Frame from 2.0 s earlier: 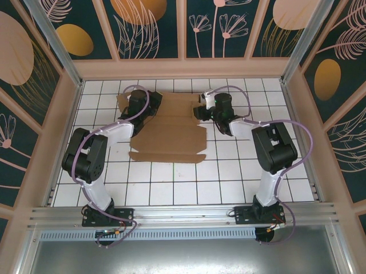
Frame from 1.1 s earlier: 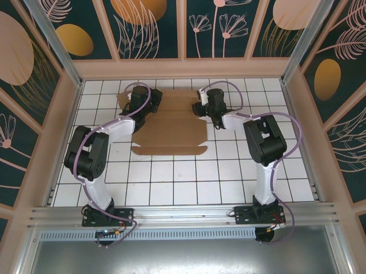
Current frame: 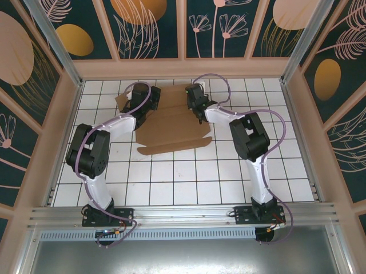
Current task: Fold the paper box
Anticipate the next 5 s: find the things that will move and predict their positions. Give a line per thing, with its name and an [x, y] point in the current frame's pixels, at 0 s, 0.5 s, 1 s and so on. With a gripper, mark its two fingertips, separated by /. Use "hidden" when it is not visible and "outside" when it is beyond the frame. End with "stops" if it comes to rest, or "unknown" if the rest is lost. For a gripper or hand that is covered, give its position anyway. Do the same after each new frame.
brown cardboard box: [168, 119] [168, 118] [171, 119] [178, 121] [184, 133] [186, 138] [186, 140] [186, 139] [186, 138] stops
robot's left gripper: [159, 90]/[159, 90] [159, 89]/[159, 89] [160, 91]/[160, 90] [162, 107]/[167, 93] [138, 104]/[149, 95] [145, 117]/[153, 110] [151, 117]/[156, 113] [154, 113]/[155, 112] stops
robot's right gripper: [198, 98]/[200, 98] [199, 96]/[200, 96] [199, 100]/[201, 100] [209, 104]/[211, 104] [213, 111]/[214, 111] [213, 115]/[214, 115] [212, 116]/[213, 115] [209, 117]/[217, 115] [214, 118]/[224, 117] [209, 114]/[213, 113] [211, 112]/[212, 112]

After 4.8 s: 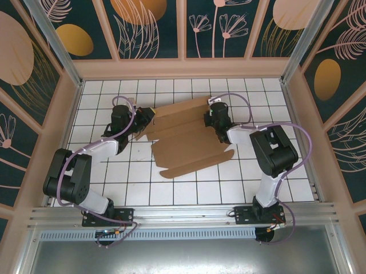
brown cardboard box: [186, 136] [184, 134] [184, 131] [183, 128] [181, 128] [180, 129] [180, 129] [180, 130] [179, 131] stops
robot's left gripper: [154, 112]/[155, 111] [152, 116]/[156, 110] [140, 107]/[146, 104] [144, 129]/[152, 125] [144, 127]/[152, 123] [146, 120]/[154, 117] [155, 124]/[161, 121] [146, 118]/[152, 116] [113, 112]/[117, 110] [107, 116]/[112, 113] [126, 109]/[131, 109]

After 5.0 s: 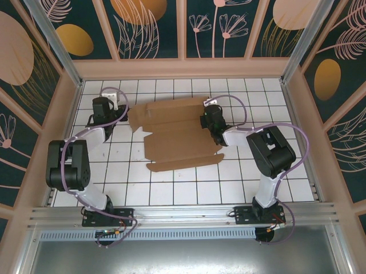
robot's left gripper: [122, 107]/[127, 107] [131, 110]/[136, 110] [142, 117]/[147, 118] [145, 118]/[151, 120] [145, 113]/[155, 115] [142, 113]/[152, 114] [146, 117]/[152, 118] [145, 116]/[146, 116] [143, 116]/[148, 116] [137, 119]/[151, 117] [133, 114]/[147, 113]
robot's right gripper: [208, 114]/[209, 113] [208, 113]/[209, 113] [208, 113]/[208, 113] [207, 113]/[208, 113] [207, 113]/[208, 113] [207, 113]/[208, 113] [207, 113]/[208, 113] [206, 114]/[207, 114] [207, 114]/[207, 114] [204, 121]/[218, 119] [207, 116]/[223, 113]

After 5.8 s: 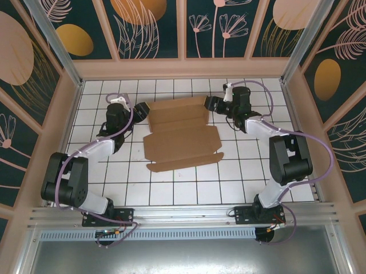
brown cardboard box: [181, 134] [181, 133] [182, 133] [182, 133] [185, 128] [194, 114] [193, 120] [167, 123] [167, 122] [172, 116] [183, 115]
robot's left gripper: [139, 109]/[146, 105] [141, 109]/[146, 106] [127, 98]/[137, 93] [123, 116]/[133, 111] [121, 116]/[131, 111] [118, 112]/[129, 107] [119, 112]/[129, 106] [112, 115]/[124, 107] [107, 125]/[119, 116] [110, 119]/[123, 113] [117, 109]/[128, 105]
robot's right gripper: [206, 101]/[215, 103] [206, 102]/[215, 103] [197, 103]/[210, 97] [172, 109]/[181, 94] [179, 97]/[183, 93] [201, 92]/[205, 90] [207, 126]/[214, 131] [201, 117]/[212, 120] [189, 114]/[197, 111] [205, 123]/[208, 123] [214, 114]/[224, 115]

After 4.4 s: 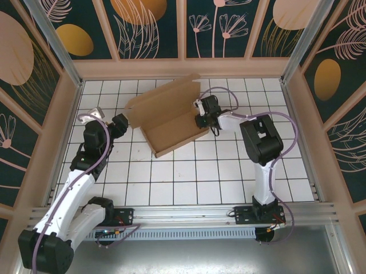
brown cardboard box: [170, 116] [183, 115] [183, 115] [183, 115] [182, 113] [181, 111] [176, 113] [175, 118] [174, 122] [174, 125] [174, 129]
robot's left gripper: [107, 123]/[121, 115] [118, 112]/[128, 108] [129, 106]/[141, 109] [126, 100]/[138, 105] [137, 97]/[144, 103] [143, 101]/[144, 102] [145, 100]/[145, 100] [144, 107]/[144, 107] [142, 114]/[143, 114] [143, 118]/[143, 118] [142, 120]/[142, 120]
robot's right gripper: [199, 120]/[202, 119] [212, 124]/[221, 124] [212, 98]/[221, 93] [220, 95]/[228, 86] [217, 93]/[223, 86] [213, 92]/[213, 91] [207, 95]/[207, 95] [206, 101]/[206, 101] [204, 107]/[205, 107] [204, 108]/[204, 108] [203, 111]/[203, 111]

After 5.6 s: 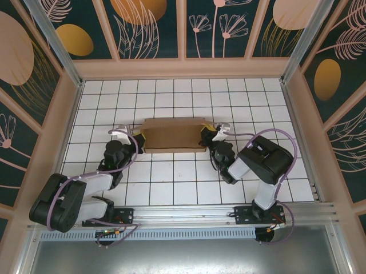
brown cardboard box: [174, 135] [174, 135] [174, 135] [176, 134] [176, 134] [175, 134] [177, 130] [179, 128] stops
robot's left gripper: [142, 133]/[142, 133] [141, 137]/[141, 137] [142, 135]/[142, 135] [144, 135]/[144, 135] [144, 135]/[144, 135] [144, 135]/[145, 135] [140, 140]/[146, 139] [128, 125]/[138, 122] [146, 120]/[153, 121] [149, 125]/[155, 126] [143, 113]/[152, 114]
robot's right gripper: [206, 125]/[206, 125] [204, 138]/[211, 137] [216, 142]/[223, 142] [225, 116]/[227, 116] [210, 123]/[214, 128] [202, 126]/[205, 130] [206, 127]/[208, 130] [207, 125]/[211, 128] [207, 126]/[213, 128] [213, 127]/[222, 130] [217, 116]/[227, 118]

